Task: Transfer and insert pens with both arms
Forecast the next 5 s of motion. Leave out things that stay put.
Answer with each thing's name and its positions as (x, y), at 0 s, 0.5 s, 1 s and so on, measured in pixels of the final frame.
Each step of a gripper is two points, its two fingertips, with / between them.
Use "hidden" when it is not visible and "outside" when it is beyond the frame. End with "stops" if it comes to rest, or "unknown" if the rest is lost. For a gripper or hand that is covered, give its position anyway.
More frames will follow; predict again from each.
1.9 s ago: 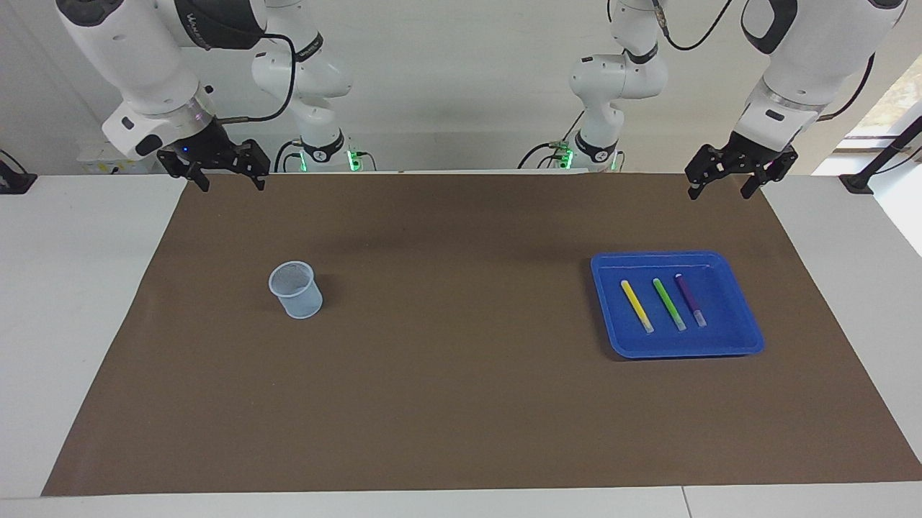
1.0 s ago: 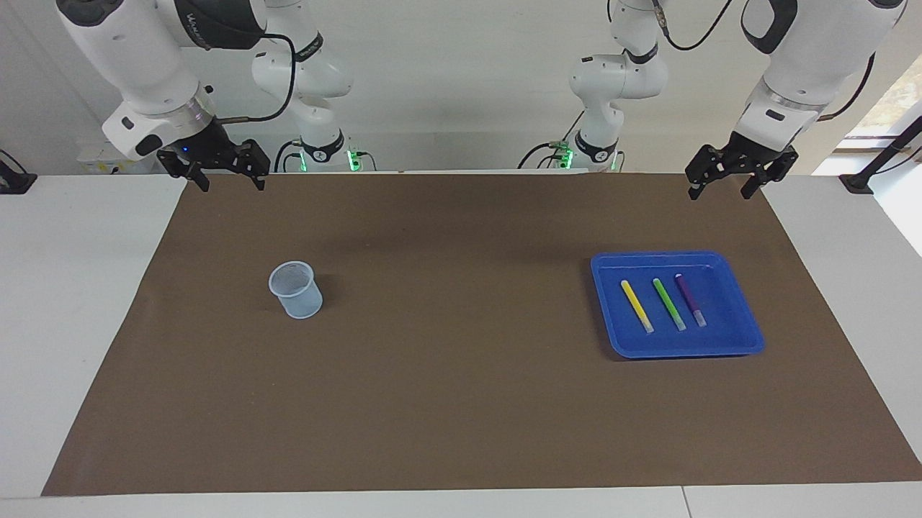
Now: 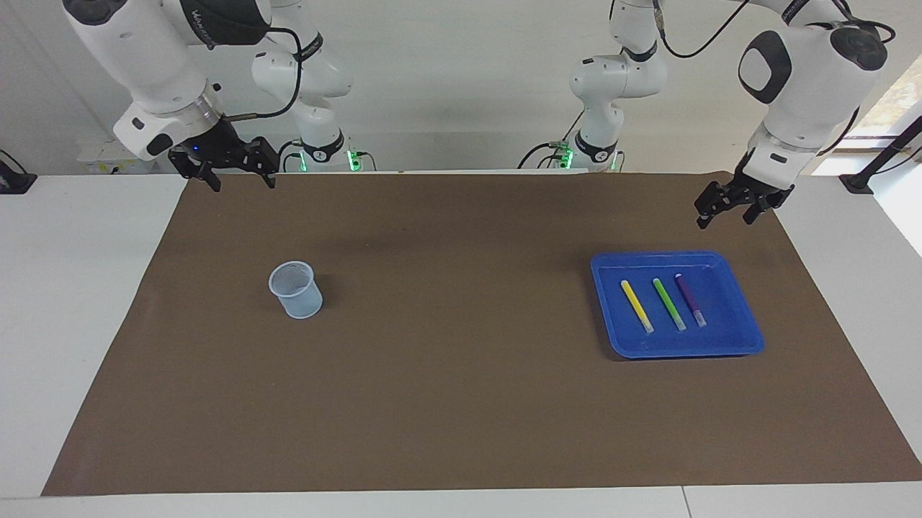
purple pen: (690, 299) (690, 299) (690, 299) (690, 299) (691, 299) (694, 298) (701, 290) (696, 272) (655, 230) (593, 190) (569, 183)
robot's left gripper: (702, 229)/(744, 224) (702, 292)/(740, 287) (689, 311)/(725, 306) (681, 308)/(712, 303) (684, 307)/(703, 304) (691, 306)/(697, 306) (692, 305)/(698, 305) (702, 285)/(707, 284) (655, 238)/(658, 234) (594, 200)/(594, 194) (563, 192)/(563, 185)
robot's right gripper: (226, 188)/(276, 184) (284, 190)/(324, 175) (365, 190)/(400, 172) (407, 192)/(440, 176) (431, 193)/(465, 179) (440, 188)/(471, 174) (445, 185)/(475, 170) (458, 181)/(487, 167) (500, 166)/(529, 152) (516, 163)/(544, 150) (542, 166)/(568, 154)

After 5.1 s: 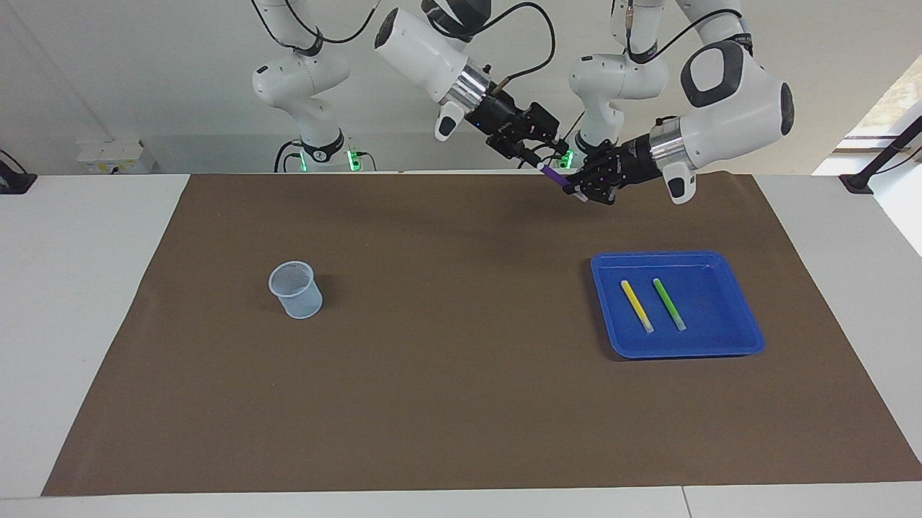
purple pen: (565, 183) (559, 181) (559, 181) (559, 181) (565, 183) (551, 184) (370, 205) (305, 231) (297, 258) (299, 283) (287, 282)
robot's left gripper: (562, 192)/(562, 185) (560, 190)/(561, 184) (560, 190)/(560, 184) (560, 190)/(560, 184) (565, 190)/(565, 184) (568, 203)/(568, 171) (595, 217)/(598, 185) (626, 233)/(643, 210) (641, 271)/(671, 257) (657, 300)/(690, 292) (658, 307)/(692, 302)
robot's right gripper: (543, 168)/(569, 156) (542, 172)/(566, 161) (539, 179)/(557, 172) (543, 175)/(561, 168) (546, 176)/(553, 173) (519, 180)/(527, 178) (365, 200)/(374, 197) (303, 228)/(312, 225) (289, 259)/(297, 255) (287, 264)/(305, 255) (298, 240)/(339, 216)

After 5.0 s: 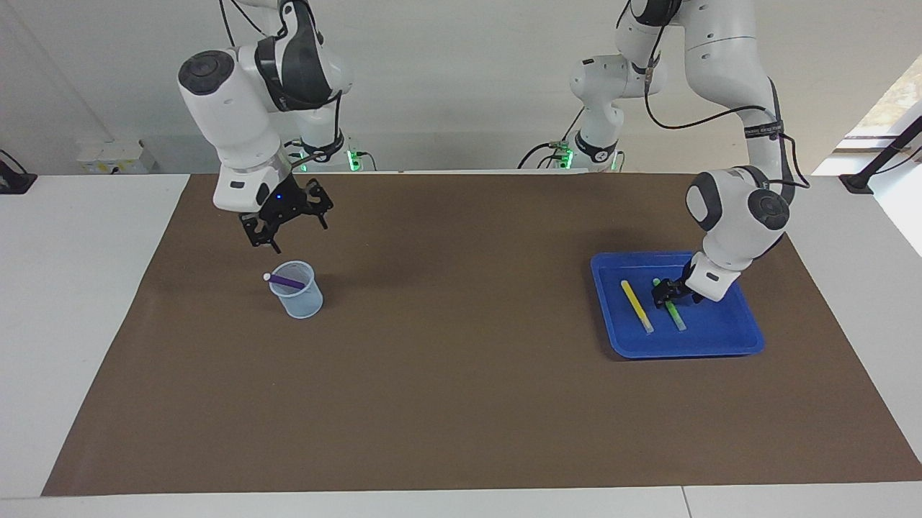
green pen: (668, 304) (668, 304) (670, 304) (675, 299) (665, 274) (626, 237) (571, 205) (552, 190) (542, 184) (537, 181) (535, 182)
robot's left gripper: (658, 307)/(692, 302) (660, 309)/(683, 306) (669, 310)/(675, 310) (670, 310)/(676, 309) (674, 283)/(680, 281) (617, 242)/(620, 237) (570, 215)/(571, 209) (548, 197)/(549, 190) (537, 190)/(538, 184) stops
robot's right gripper: (301, 238)/(342, 214) (368, 211)/(405, 192) (431, 191)/(468, 180) (494, 170)/(530, 163) (501, 171)/(536, 165) (501, 171)/(536, 165) (506, 171)/(540, 164) (510, 173)/(544, 164) (510, 176)/(544, 165) (513, 175)/(543, 166) (526, 174)/(533, 172)

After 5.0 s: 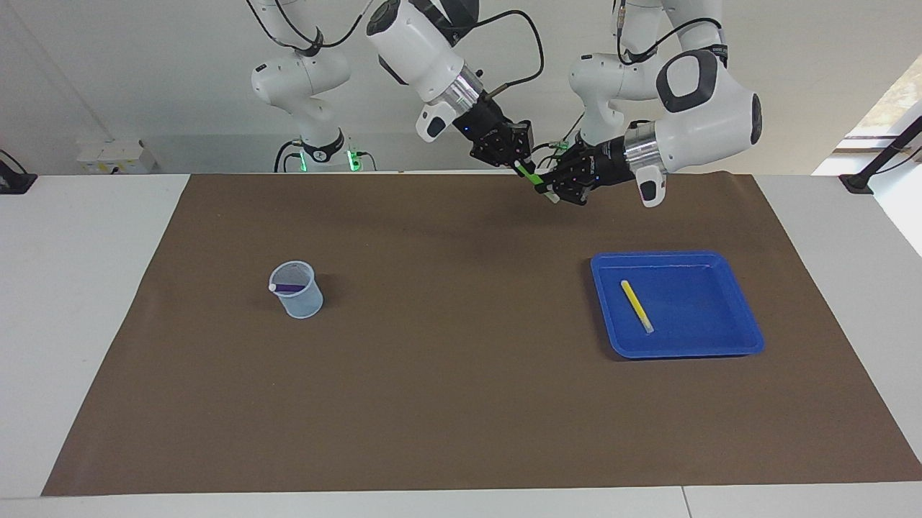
green pen: (536, 181) (519, 186) (452, 194) (311, 229) (291, 259) (303, 275) stops
yellow pen: (637, 307) (637, 307) (637, 307) (637, 307) (637, 307) (637, 307) (637, 307) (637, 307) (639, 304) (640, 296) (630, 265)
robot's left gripper: (537, 190)/(537, 184) (537, 195)/(538, 180) (550, 207)/(554, 173) (572, 219)/(590, 196) (595, 246)/(629, 234) (615, 289)/(652, 283) (619, 310)/(656, 308) (626, 314)/(650, 313) (635, 315)/(642, 315) (643, 308)/(650, 307) (627, 271)/(631, 268)
robot's right gripper: (526, 174)/(533, 172) (513, 179)/(520, 176) (409, 195)/(418, 191) (303, 226)/(311, 222) (284, 255)/(293, 250) (288, 263)/(299, 256) (264, 242)/(306, 217) (265, 166)/(314, 147) (229, 184)/(282, 172) (207, 186)/(261, 177) (202, 196)/(254, 187)

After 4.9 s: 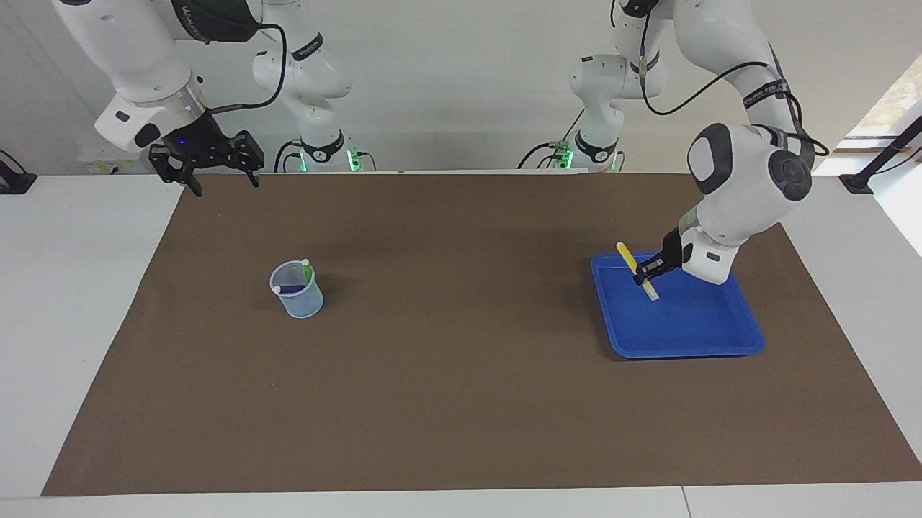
yellow pen: (637, 270) (605, 246) (571, 234) (512, 212) (468, 196) (467, 195) (467, 194) (467, 194) (439, 196) (346, 206) (297, 237)
robot's left gripper: (635, 280)/(641, 278) (608, 257)/(610, 252) (569, 243)/(569, 236) (506, 219)/(505, 212) (470, 206)/(469, 199) (471, 206)/(470, 199) (471, 206)/(470, 199) (471, 206)/(470, 199) (466, 203)/(465, 196) (494, 227)/(490, 192) (553, 240)/(566, 214)
robot's right gripper: (202, 192)/(255, 184) (198, 200)/(249, 192) (241, 191)/(289, 178) (346, 179)/(386, 165) (439, 175)/(477, 163) (438, 184)/(468, 175) (445, 188)/(463, 183) (451, 188)/(458, 186) (445, 186)/(452, 184) (334, 204)/(342, 200) (288, 240)/(296, 236)

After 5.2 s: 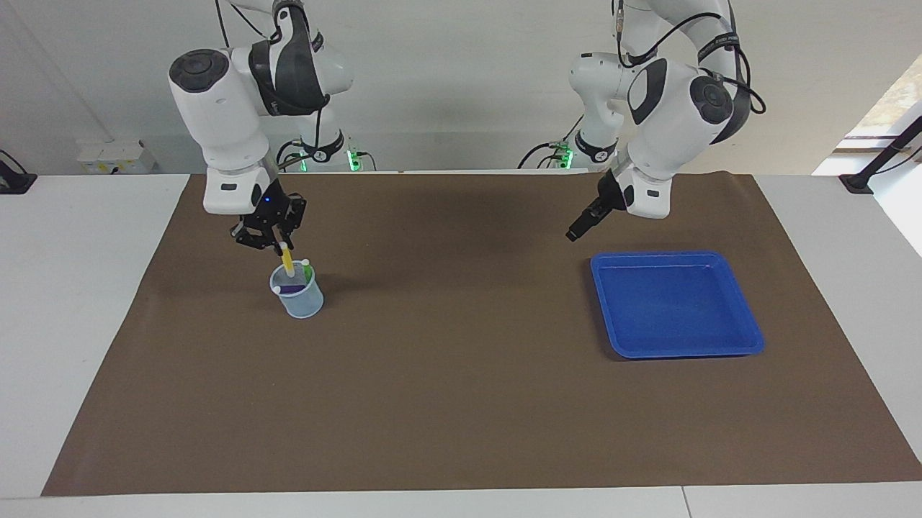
yellow pen: (285, 255) (298, 285) (301, 292) stops
robot's left gripper: (576, 237)/(601, 217) (644, 223)/(684, 215) (664, 209)/(709, 205) (663, 204)/(708, 200) (667, 201)/(713, 197) stops
robot's right gripper: (281, 255)/(289, 250) (277, 259)/(291, 250) (240, 223)/(289, 206) (193, 182)/(246, 176) (187, 184)/(239, 182) (194, 187)/(246, 183) stops

